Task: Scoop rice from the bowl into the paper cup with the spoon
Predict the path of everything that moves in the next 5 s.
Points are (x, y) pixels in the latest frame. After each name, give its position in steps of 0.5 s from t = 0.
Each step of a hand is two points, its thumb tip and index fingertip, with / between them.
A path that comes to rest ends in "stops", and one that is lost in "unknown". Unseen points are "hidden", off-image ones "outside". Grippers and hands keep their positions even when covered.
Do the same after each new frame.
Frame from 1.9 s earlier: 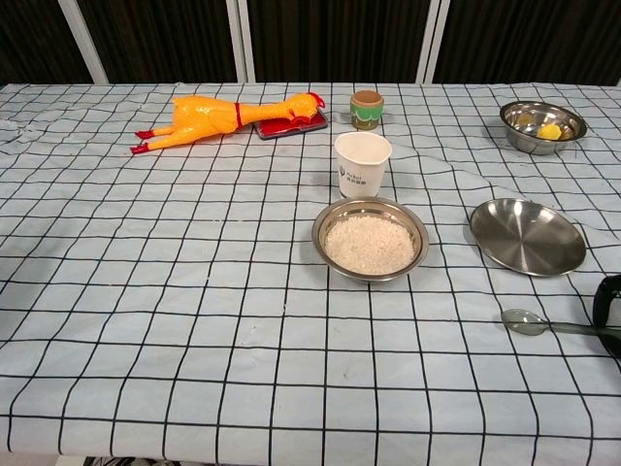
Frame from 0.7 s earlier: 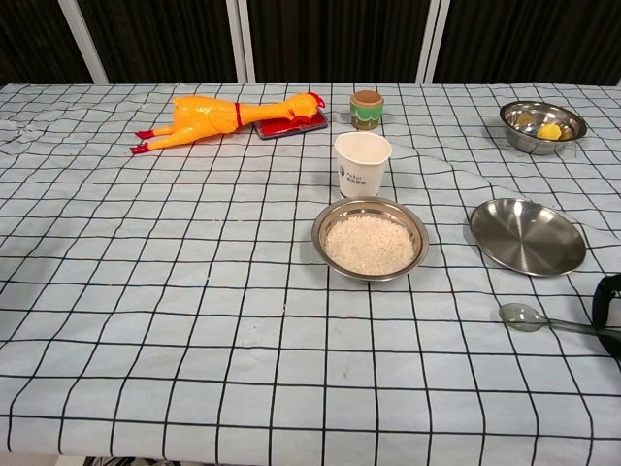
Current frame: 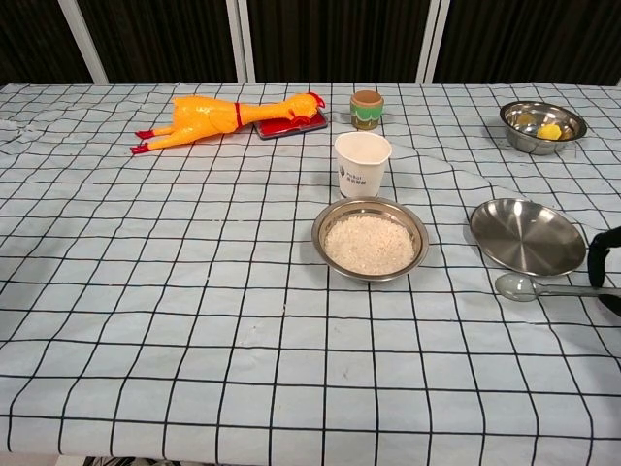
clear plastic spoon: (551, 289) (507, 220) (449, 180) (421, 186) (408, 193) (401, 194) (401, 202) (407, 221) (423, 241) (424, 243) (417, 239)
right robot hand: (602, 298)/(597, 283) (560, 220)/(554, 208) (498, 174)/(492, 161) (463, 175)/(457, 162) (444, 179)/(436, 167) (433, 179)/(425, 167) (430, 187)/(422, 175) (439, 210)/(431, 198) (463, 237)/(454, 223) (462, 242)/(455, 228) (458, 233)/(451, 220)

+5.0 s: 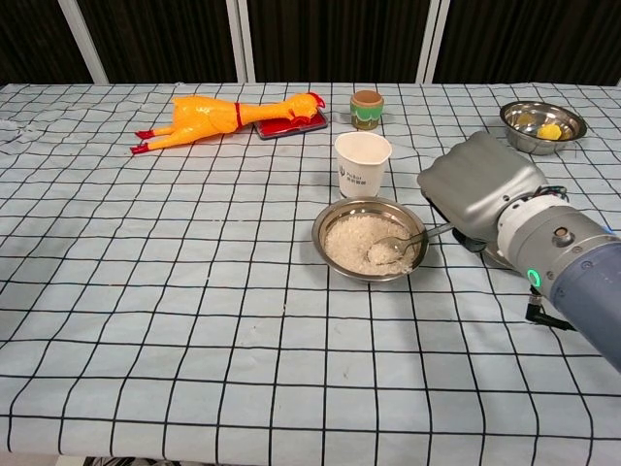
clear plastic spoon: (417, 239) (412, 236) (413, 228) (415, 224) (414, 219) (410, 192) (407, 161) (394, 137) (406, 135) (405, 132) (395, 129)
right robot hand: (458, 233)/(451, 220) (454, 231)/(448, 219) (458, 223)/(452, 212) (462, 223)/(456, 210) (463, 220)/(457, 206) (461, 196)/(455, 181) (458, 163)/(452, 150) (442, 139)/(438, 126) (451, 135)/(446, 123) (449, 128)/(443, 116) (436, 119)/(427, 108)

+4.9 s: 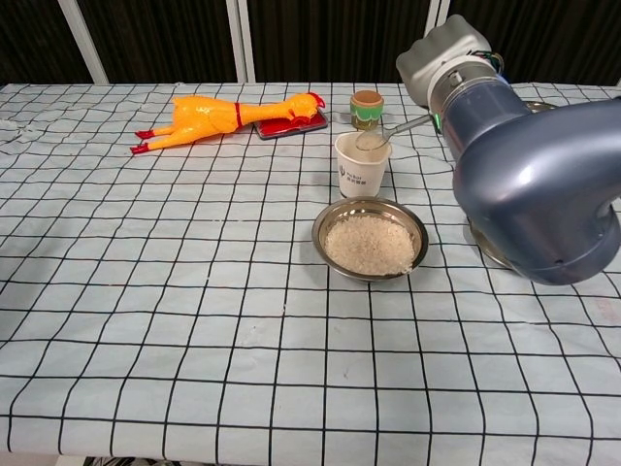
clear plastic spoon: (397, 130) (389, 123) (379, 122) (372, 117) (371, 111) (374, 104) (450, 110) (527, 173) (563, 224) (555, 232) (555, 232)
right robot hand: (439, 121)/(431, 110) (423, 111)/(414, 100) (405, 106)/(397, 96) (394, 99)/(385, 90) (394, 92)/(386, 82) (401, 86)/(392, 77) (496, 95)/(488, 83) (577, 164)/(571, 151) (613, 222)/(606, 210) (614, 230)/(584, 183) (619, 189)/(602, 142)

